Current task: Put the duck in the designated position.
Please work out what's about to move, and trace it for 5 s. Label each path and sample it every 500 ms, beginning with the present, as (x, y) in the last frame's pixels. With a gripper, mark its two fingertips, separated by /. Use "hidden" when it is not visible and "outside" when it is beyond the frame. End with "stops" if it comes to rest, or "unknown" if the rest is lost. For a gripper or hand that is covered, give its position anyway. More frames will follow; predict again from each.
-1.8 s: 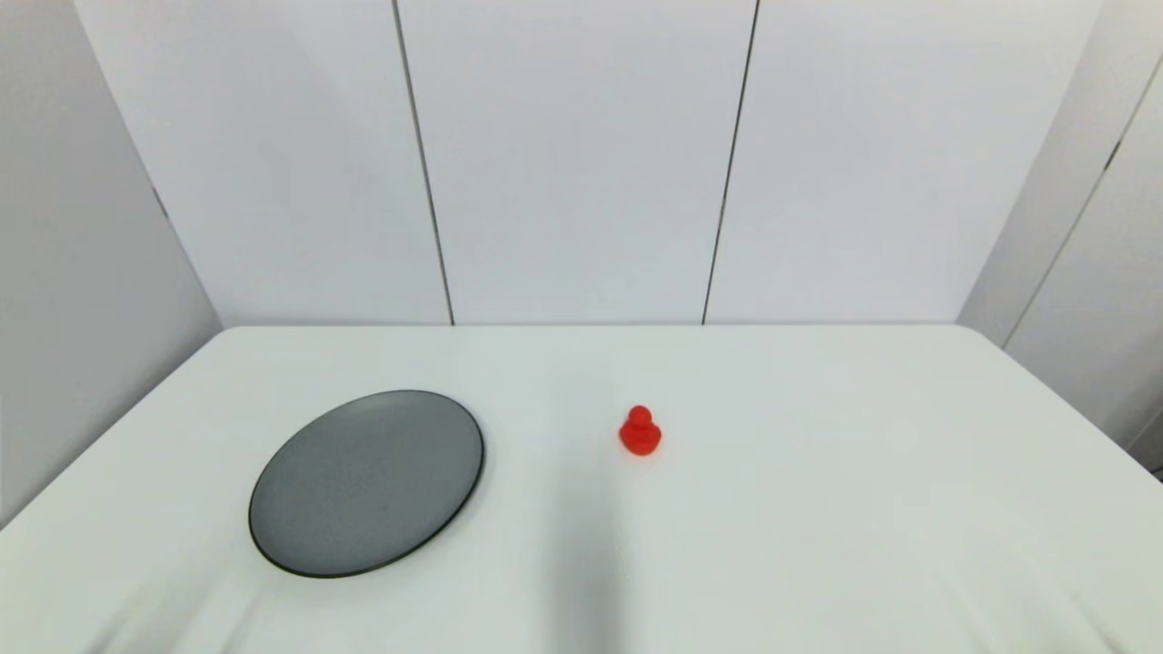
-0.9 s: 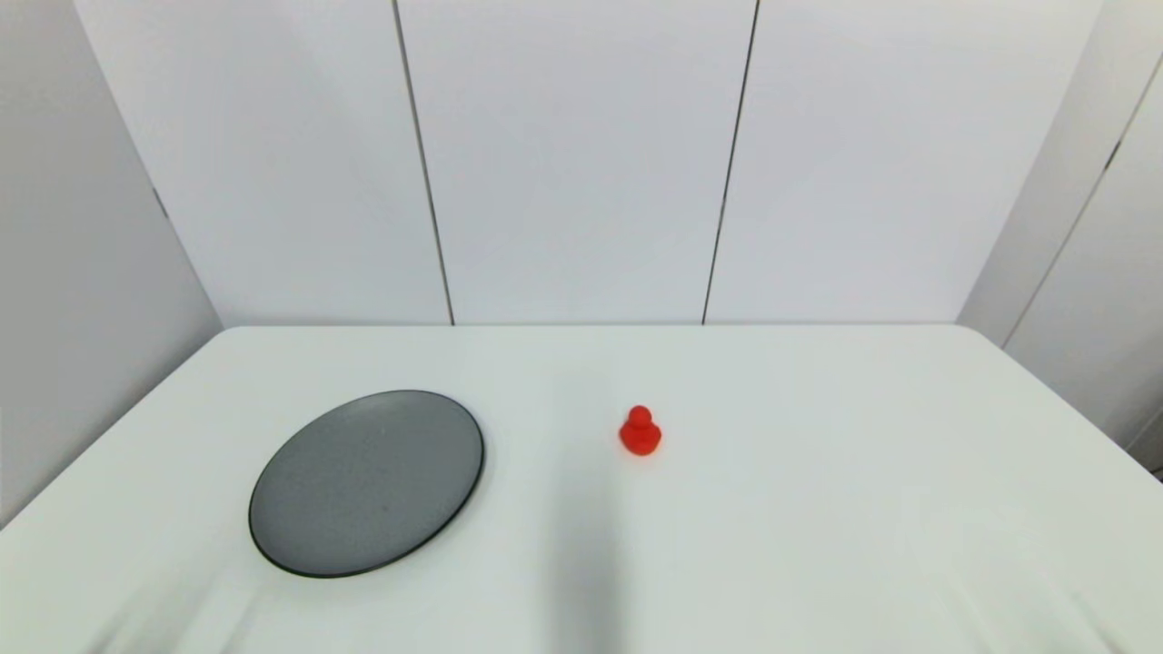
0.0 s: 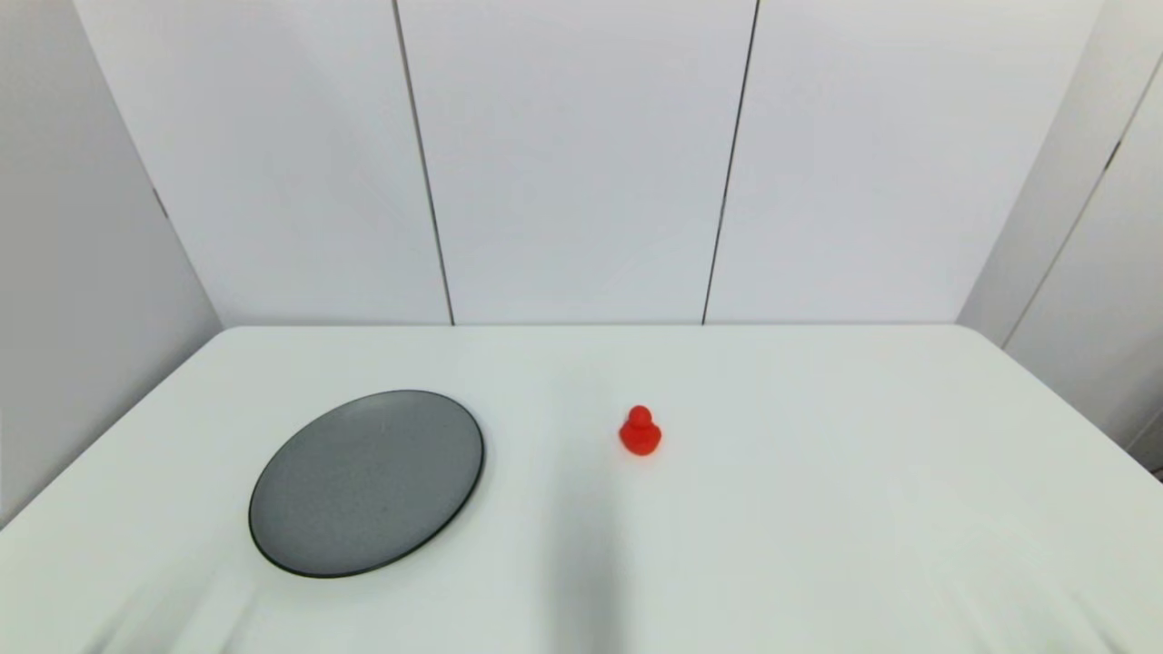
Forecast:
robot's left gripper: outside outside outside/(73, 625) outside/(109, 415) (191, 273)/(300, 305) (408, 304)/(491, 353) (531, 307)/(617, 358) (578, 361)/(666, 393) (560, 386)/(646, 408) (558, 395)/(646, 407) (584, 403)/(670, 413)

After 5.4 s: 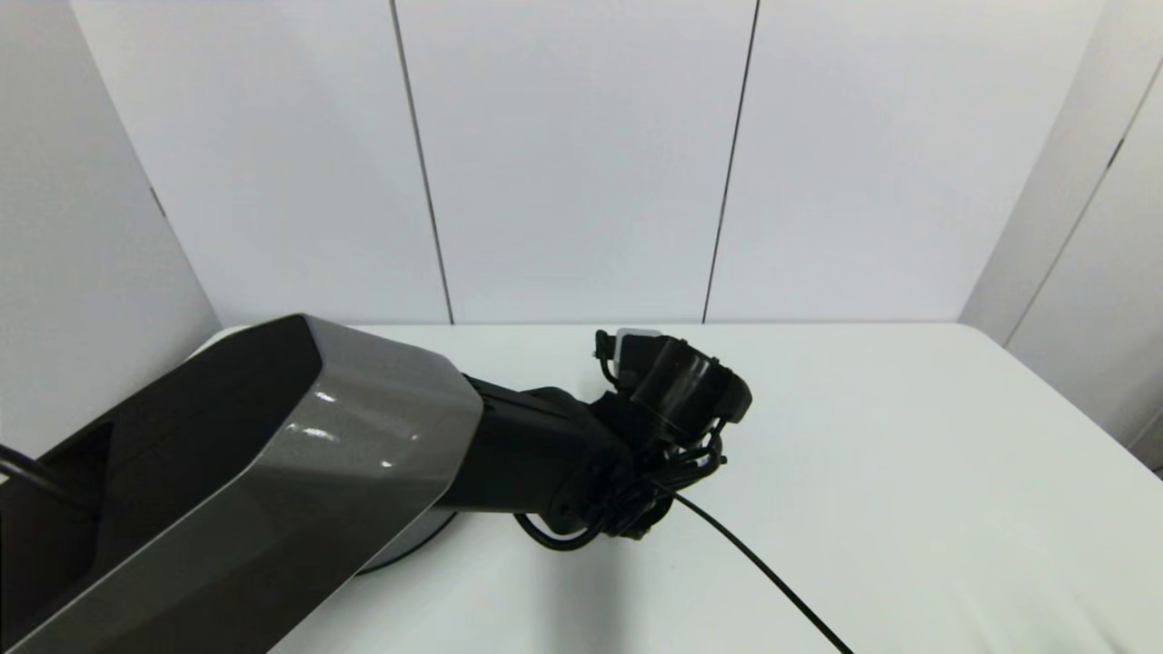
robot's left gripper: (587, 414)/(670, 426) (582, 420)/(663, 431) (584, 420)/(665, 430) (590, 426)/(670, 437) (590, 429)/(671, 440) (590, 430)/(670, 441) (589, 429)/(669, 439) (607, 428)/(647, 433) (613, 422)/(643, 425) (572, 381)/(602, 385) (425, 357)/(455, 361)

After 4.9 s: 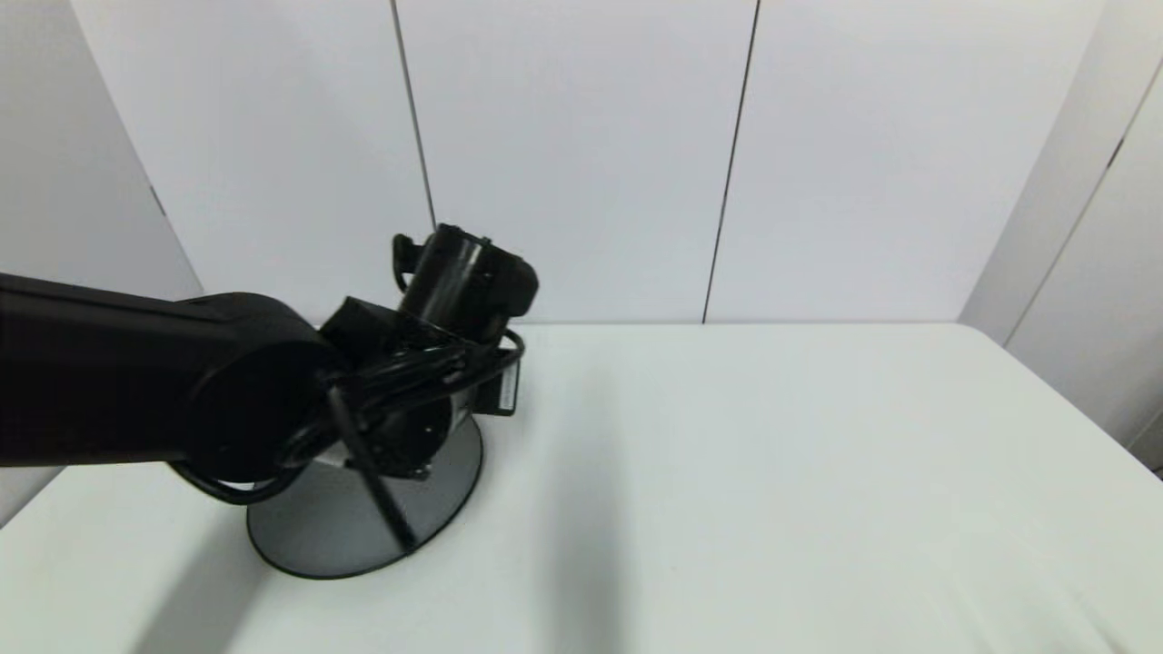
red rubber duck: hidden (343, 359) (267, 387) (191, 416) (190, 427) (208, 435) (221, 442) (213, 445) (220, 450) (225, 456) (231, 467)
robot's left gripper: (468, 358)/(498, 363) (307, 353)/(339, 357) (196, 385)/(228, 388) (159, 428)/(190, 428) (181, 447)/(208, 446) (194, 449)/(221, 447) (217, 453)/(241, 450) (203, 456)/(226, 454) (215, 461)/(236, 459) (217, 462)/(237, 461) (203, 464)/(251, 460)

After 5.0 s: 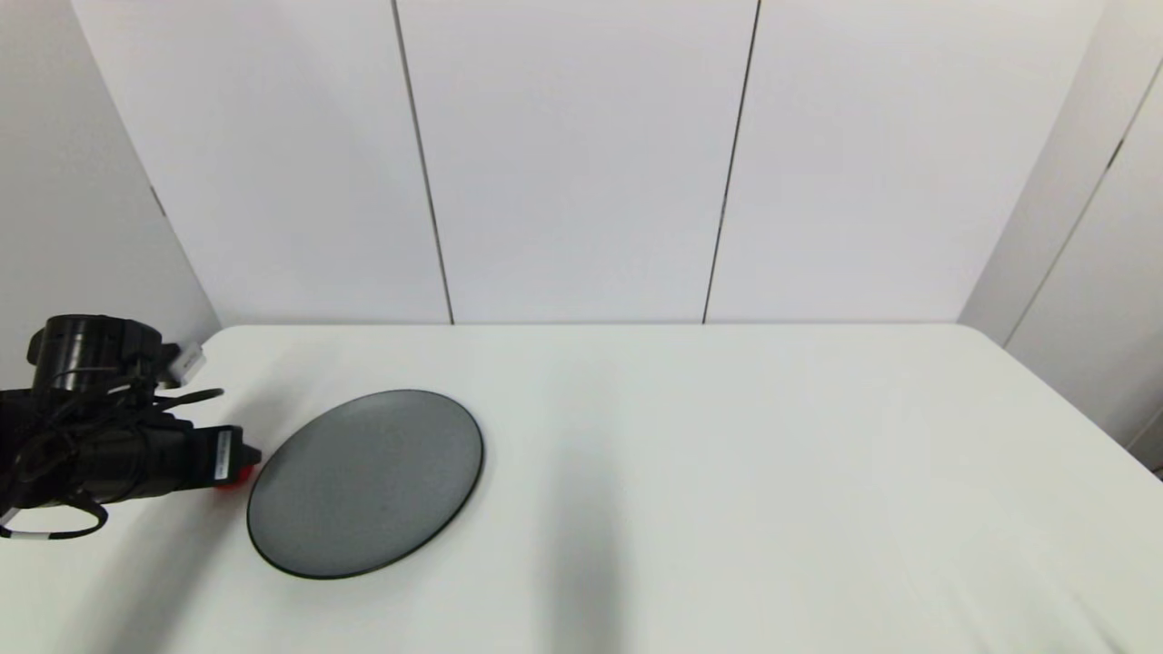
robot's left gripper: (203, 464)/(251, 460) (179, 441)/(258, 435) (143, 382)/(239, 377) (62, 305)/(185, 310) outside/(123, 293) outside/(26, 354) outside outside/(2, 620) outside outside outside

